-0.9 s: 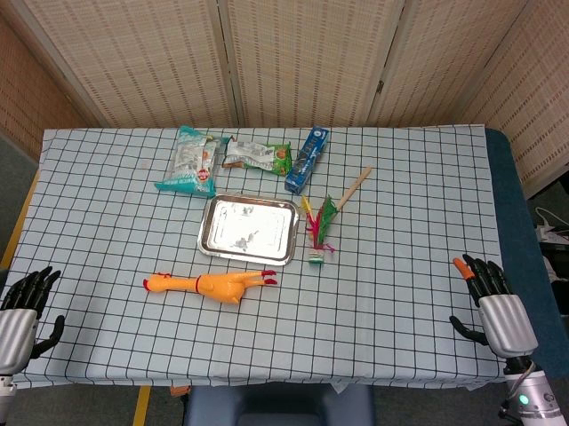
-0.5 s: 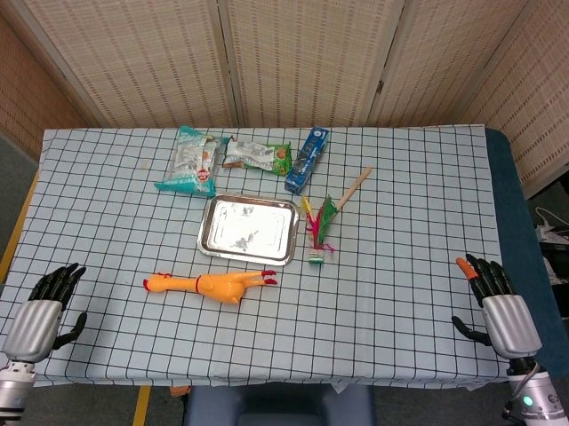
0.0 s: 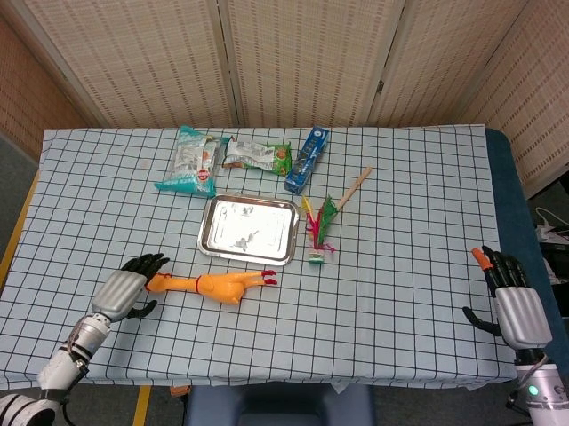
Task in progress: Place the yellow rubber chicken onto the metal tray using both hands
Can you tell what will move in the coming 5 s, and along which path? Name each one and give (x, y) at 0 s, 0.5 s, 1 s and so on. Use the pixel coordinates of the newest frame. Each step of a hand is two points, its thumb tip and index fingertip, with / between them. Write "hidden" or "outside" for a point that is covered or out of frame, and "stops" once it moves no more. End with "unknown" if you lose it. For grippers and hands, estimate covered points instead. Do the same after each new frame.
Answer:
yellow rubber chicken: (213, 286) (213, 286) (216, 286) (217, 275) (225, 276) (229, 275) (233, 276) (230, 275) stops
left robot hand: (156, 302)/(169, 259) (192, 300)/(210, 262) (204, 294)/(214, 273) (207, 284)/(216, 264) (216, 285)/(226, 265) (221, 283)/(232, 264) stops
right robot hand: (464, 308)/(473, 250) (468, 305)/(479, 247) (470, 304)/(483, 247) (434, 296)/(437, 233) (339, 296)/(325, 237) (270, 299)/(248, 244) (260, 296)/(249, 265) (259, 294)/(247, 265) (264, 298)/(244, 246) (260, 299)/(244, 261) (260, 292)/(247, 263)

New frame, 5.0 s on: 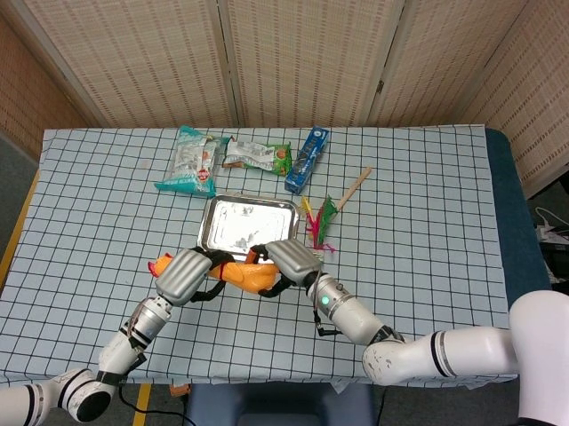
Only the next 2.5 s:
yellow rubber chicken: (228, 272) (227, 266) (235, 234) (240, 235) stops
left robot hand: (223, 281)/(234, 261) (220, 274)/(230, 254) (225, 242)/(232, 222) (232, 237)/(242, 203) (219, 245)/(230, 204) (119, 291)/(115, 245)
right robot hand: (260, 292)/(247, 263) (286, 284)/(264, 225) (363, 251)/(355, 180) (377, 245)/(371, 177) (409, 253)/(406, 185) (464, 299)/(474, 233)

